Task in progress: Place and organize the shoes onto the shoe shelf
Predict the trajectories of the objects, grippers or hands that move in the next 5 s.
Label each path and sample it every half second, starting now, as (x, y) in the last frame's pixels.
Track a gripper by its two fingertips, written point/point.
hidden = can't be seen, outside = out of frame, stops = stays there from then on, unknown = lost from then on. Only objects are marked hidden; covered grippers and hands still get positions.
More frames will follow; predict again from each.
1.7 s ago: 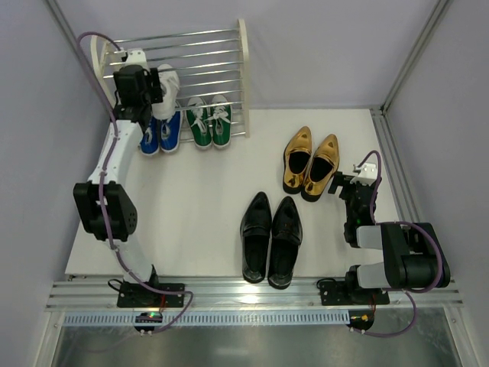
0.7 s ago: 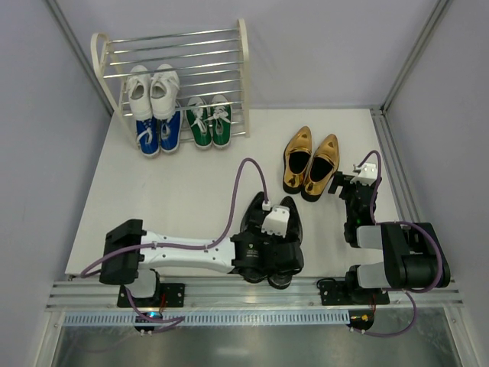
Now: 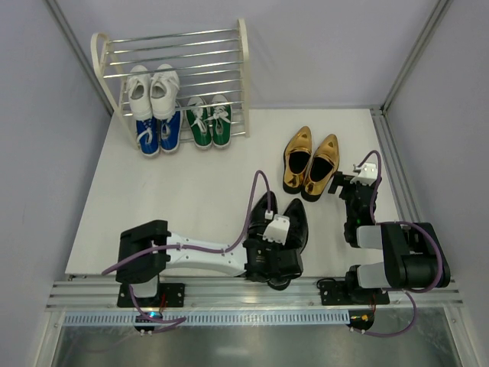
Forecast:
black loafer: (260, 236) (206, 185) (196, 142) (196, 114) (192, 94) (190, 82) (191, 78) (193, 79) (195, 85) (196, 89) (196, 89)
black loafer: (290, 244) (244, 188) (231, 147) (231, 115) (224, 94) (223, 81) (224, 77) (224, 78) (224, 86) (224, 91) (224, 92)
left gripper: (268, 239)/(278, 241) (219, 190)/(228, 191) (210, 146)/(219, 148) (209, 112)/(218, 113) (204, 91)/(212, 91) (203, 80)/(211, 80) (204, 77)/(212, 77) (196, 70)/(217, 69) (176, 56)/(213, 50) (159, 42)/(193, 50) (150, 45)/(184, 57)

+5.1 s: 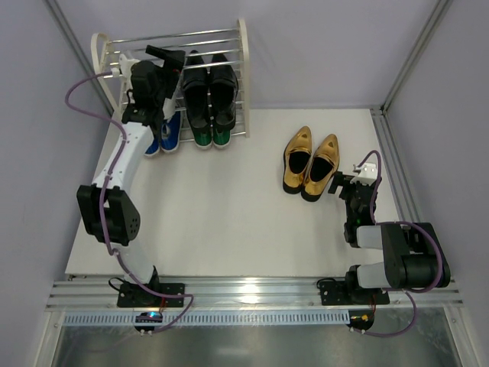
black loafer: (196, 89) (196, 89) (196, 90) (191, 101) (186, 116) (184, 125) stops
black loafer: (224, 92) (224, 92) (223, 93) (218, 104) (214, 119) (212, 129) stops
white shoe rack with metal bars: (176, 84) (176, 84) (175, 85) (169, 94) (164, 107) (164, 115) stops
white sneaker: (139, 93) (139, 93) (138, 93) (132, 101) (127, 110) (128, 115) (128, 115) hidden (128, 115) stops
white sneaker: (164, 92) (164, 92) (164, 93) (158, 102) (154, 113) (153, 119) stops
blue sneaker: (147, 131) (147, 131) (147, 132) (142, 140) (137, 149) (137, 154) (137, 154) (137, 154) hidden (137, 154) (137, 154)
blue sneaker: (170, 128) (170, 128) (170, 128) (165, 137) (161, 147) (158, 154) (158, 154) (158, 154) hidden hidden hidden
green sneaker: (199, 123) (199, 123) (199, 124) (196, 134) (192, 148) (190, 157) stops
green sneaker: (221, 122) (221, 122) (221, 122) (217, 134) (215, 149) (213, 160) stops
left gripper: (148, 48)/(184, 57) (177, 63)/(186, 66) (177, 65)/(185, 67) (171, 77)/(178, 79) (165, 94)/(172, 97) (162, 101)/(169, 104) (139, 77)/(175, 92) (171, 90)/(193, 117) (181, 104)/(201, 123) (179, 118)/(206, 127) (182, 123)/(203, 128)

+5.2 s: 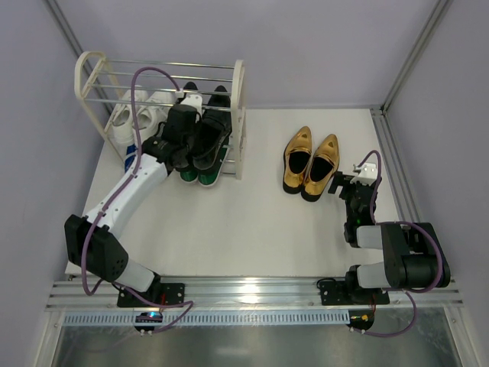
black loafer: (183, 125) (183, 120) (183, 105) (187, 102) (188, 99) (186, 98) (186, 97) (189, 94) (197, 90) (199, 96) (199, 96)
black loafer: (211, 128) (211, 123) (212, 107) (217, 104) (219, 101) (216, 98) (217, 98) (220, 95) (228, 90) stops
white shoe rack with metal bars: (164, 115) (164, 115) (164, 114) (167, 109) (169, 106) (170, 105) (170, 105) (171, 103) (173, 100) (175, 96) (175, 96)
white sneaker: (128, 115) (128, 115) (128, 115) (131, 114) (132, 113) (133, 113) (133, 113) (135, 112) (137, 111) stops
white sneaker: (153, 119) (153, 119) (153, 119) (156, 116) (158, 114) (158, 113) (158, 113) (159, 111) (162, 110) stops
blue sneaker: (137, 154) (137, 154) (137, 154) (140, 153) (142, 152) (142, 152) (142, 152) (143, 151) (146, 150) stops
blue sneaker: hidden (158, 154) (159, 154) (162, 152) (165, 150) (165, 150) (165, 150) (167, 149) (169, 147) stops
green sneaker: (190, 158) (191, 157) (192, 156) (195, 151) (197, 148) (197, 147) (197, 147) (198, 145) (200, 142) (202, 139) (202, 138)
green sneaker: (213, 161) (213, 160) (215, 159) (217, 154) (220, 149) (220, 148) (220, 147) (221, 145) (222, 142) (224, 136) (224, 136)
left gripper: (184, 124)/(201, 128) (189, 120)/(198, 122) (189, 103)/(198, 105) (195, 100)/(203, 102) (197, 98)/(206, 99) (196, 96)/(204, 96) (196, 95)/(204, 95) (199, 93)/(207, 93) (204, 87)/(215, 87) (189, 80)/(221, 76) (172, 70)/(218, 61)

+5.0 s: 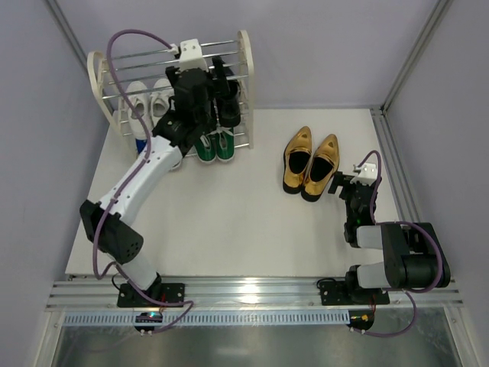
gold loafer: (297, 160) (297, 160) (297, 160) (297, 160) (294, 162) (278, 174) (259, 187) (240, 199) (235, 180) (205, 97) (159, 32)
gold loafer: (321, 168) (321, 168) (321, 168) (321, 168) (317, 173) (302, 189) (284, 202) (266, 215) (265, 196) (245, 106) (206, 31)
left gripper: (170, 70)/(218, 60) (212, 96)/(253, 96) (265, 129)/(297, 138) (302, 153)/(326, 167) (301, 161)/(314, 169) (286, 177)/(295, 182) (268, 191)/(276, 196) (249, 205)/(258, 210) (242, 191)/(251, 197) (218, 114)/(229, 117) (182, 47)/(193, 47)

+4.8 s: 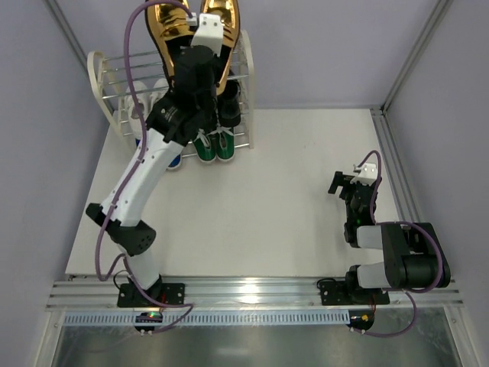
gold loafer: (171, 35) (142, 27) (137, 36) (147, 61) (148, 61) (148, 61) (149, 61) (154, 59) (158, 58) stops
gold loafer: (219, 34) (188, 27) (181, 35) (184, 56) stops
left gripper: (193, 50)/(204, 52) (165, 42)/(176, 41) (158, 44)/(170, 43) (131, 31)/(170, 22) (120, 36)/(143, 35) (112, 43)/(121, 49) (121, 57)/(128, 62) (132, 62)/(135, 67) (136, 55)/(138, 61) (137, 71)/(148, 82) (152, 128)/(181, 148)

